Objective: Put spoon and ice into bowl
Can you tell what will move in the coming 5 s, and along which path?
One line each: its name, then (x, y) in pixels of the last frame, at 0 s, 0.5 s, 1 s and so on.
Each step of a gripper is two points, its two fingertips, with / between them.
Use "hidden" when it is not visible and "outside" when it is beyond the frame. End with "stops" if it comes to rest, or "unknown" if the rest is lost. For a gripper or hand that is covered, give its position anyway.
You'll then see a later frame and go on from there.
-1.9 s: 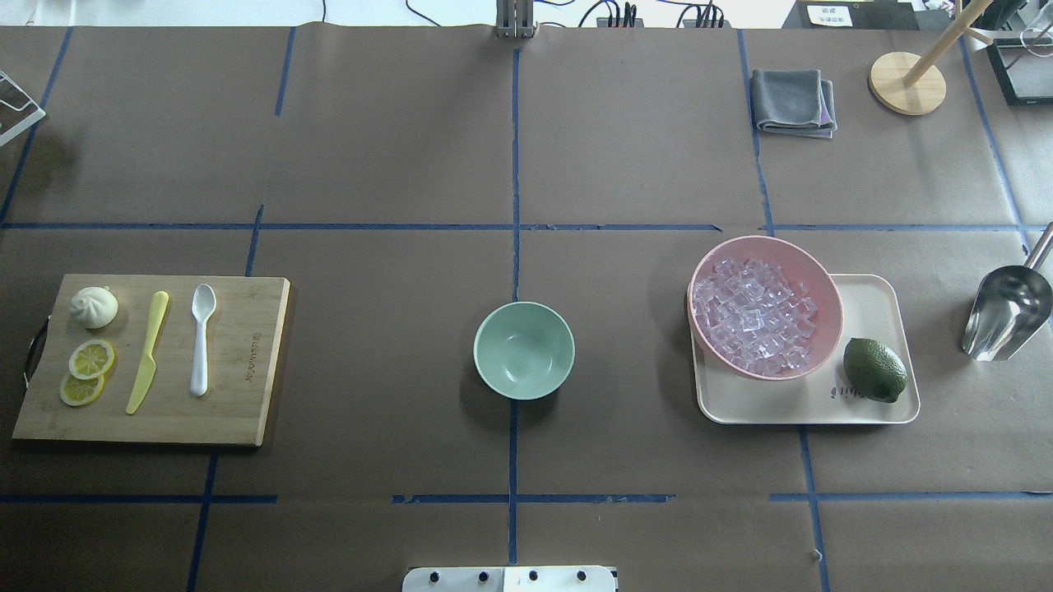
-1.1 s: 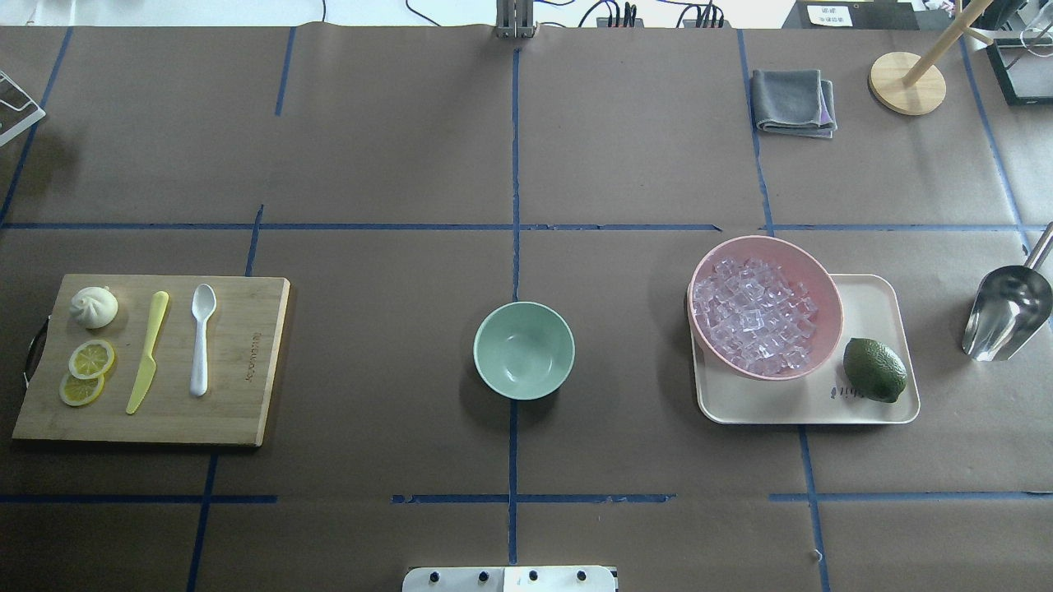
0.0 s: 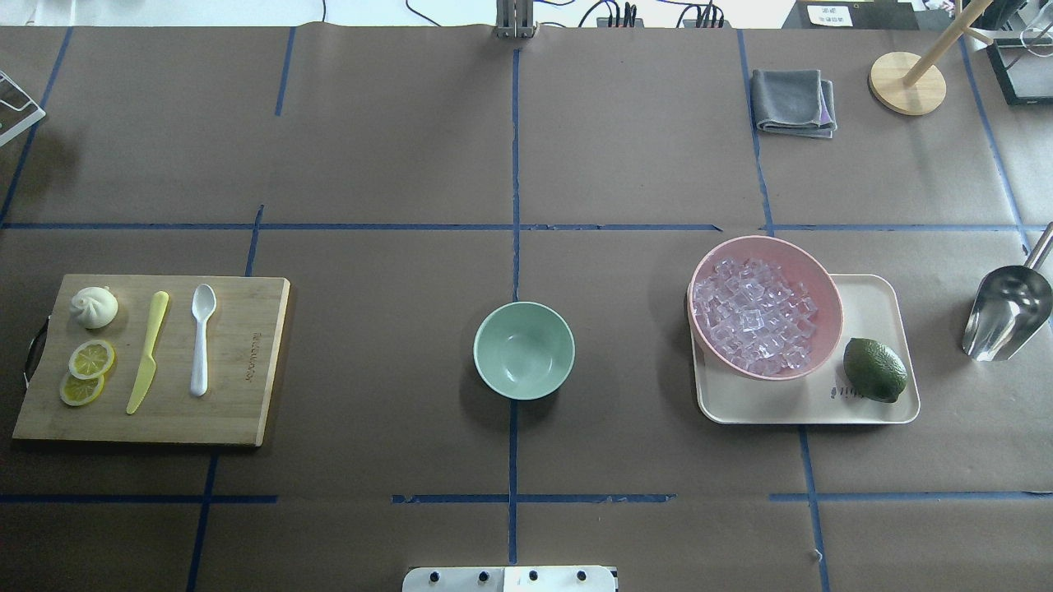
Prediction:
white plastic spoon: (201, 335) (201, 335) (201, 335) (201, 335) (201, 335) (201, 335) (201, 335) (207, 333) (241, 315) (330, 294) (441, 322)
robot's left gripper: outside outside/(51, 236) (116, 305)/(182, 297) (157, 336)/(221, 330) (168, 342)/(229, 337) (186, 344)/(218, 341) (186, 346)/(217, 344) (198, 346)/(211, 345) (231, 329)/(242, 328) (328, 297)/(339, 295) (440, 328)/(452, 327)

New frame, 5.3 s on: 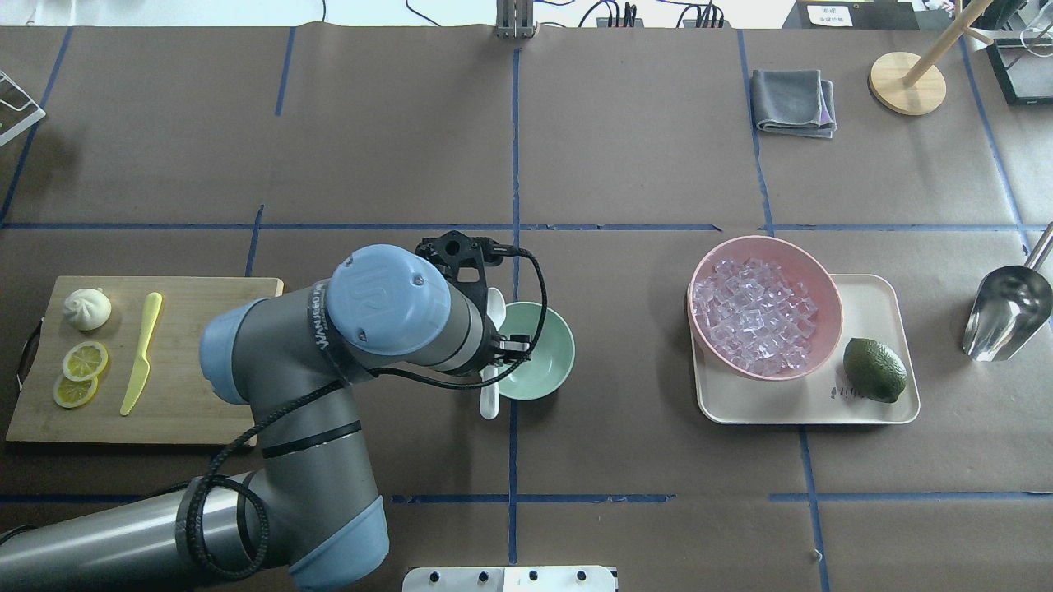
white plastic spoon: (492, 349) (511, 371) stops
robot's left gripper: (484, 357)/(496, 357) (508, 378)/(519, 380) (495, 363)/(545, 373) (410, 316)/(466, 324) (250, 283)/(317, 296) (53, 261)/(121, 286) outside outside stops
robot's right gripper: outside outside outside outside outside (1010, 226)/outside (905, 235)/(966, 235) (800, 262)/(863, 260) (715, 293)/(779, 291) (706, 314)/(769, 310) (719, 320)/(779, 316)

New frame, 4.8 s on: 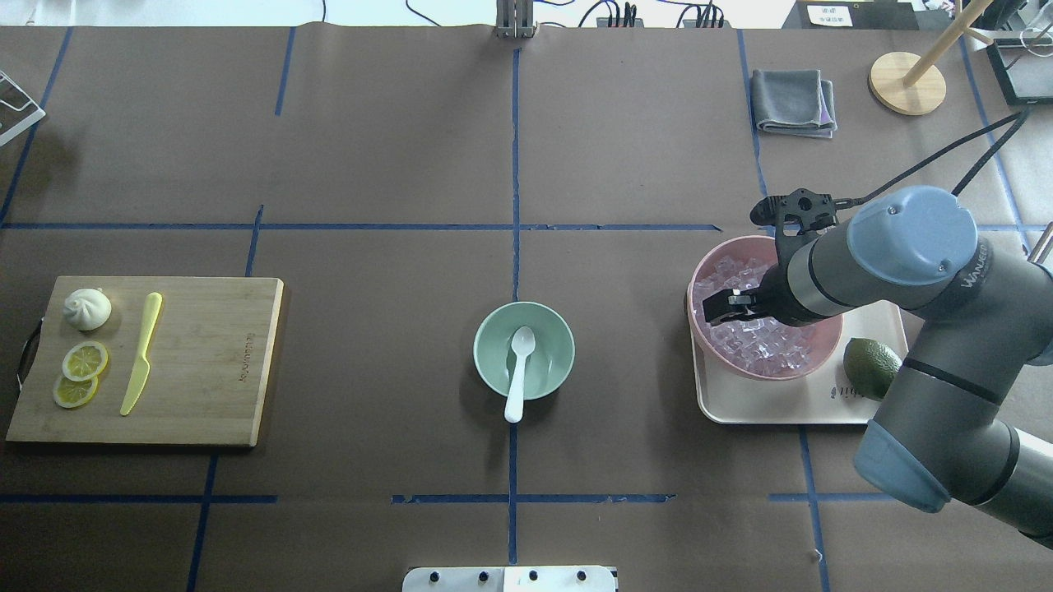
clear ice cube: (737, 316) (737, 316) (737, 316) (736, 313) (703, 295) (620, 287) (568, 306) hidden hidden (518, 368) (518, 368)
robot's right gripper: (714, 318)/(776, 314) (724, 322)/(782, 319) (729, 323)/(773, 320) (741, 322)/(758, 321) (717, 297)/(734, 297) (628, 291)/(645, 295) (561, 338)/(578, 342) (546, 355)/(563, 359) (534, 354)/(571, 362) (522, 329)/(586, 343) (597, 267)/(664, 274)

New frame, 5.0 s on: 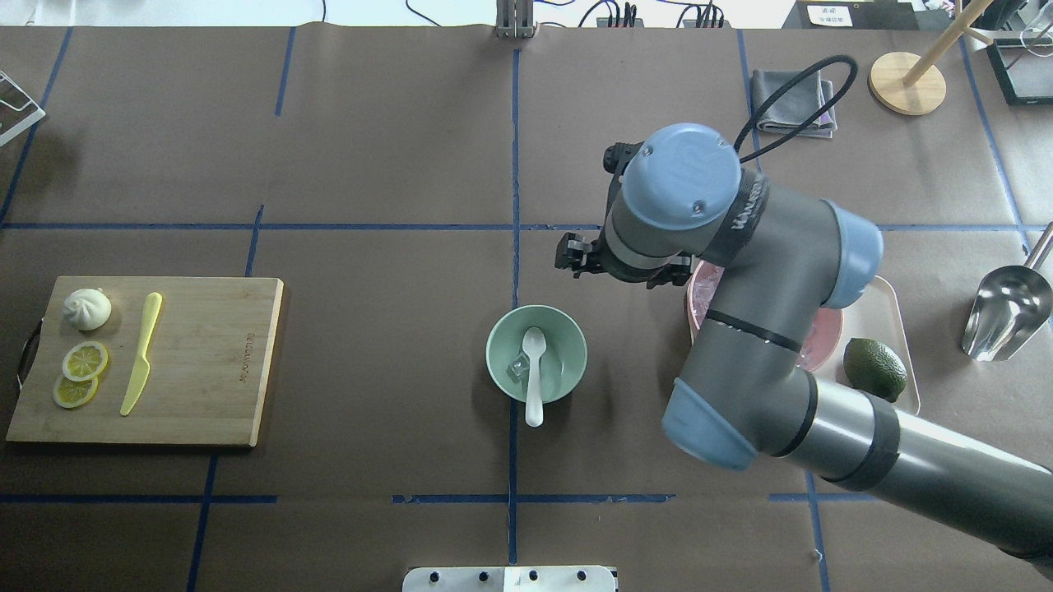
robot's right gripper: (592, 269)/(658, 277) (761, 230)/(829, 224) (978, 231)/(1044, 212) outside outside stops

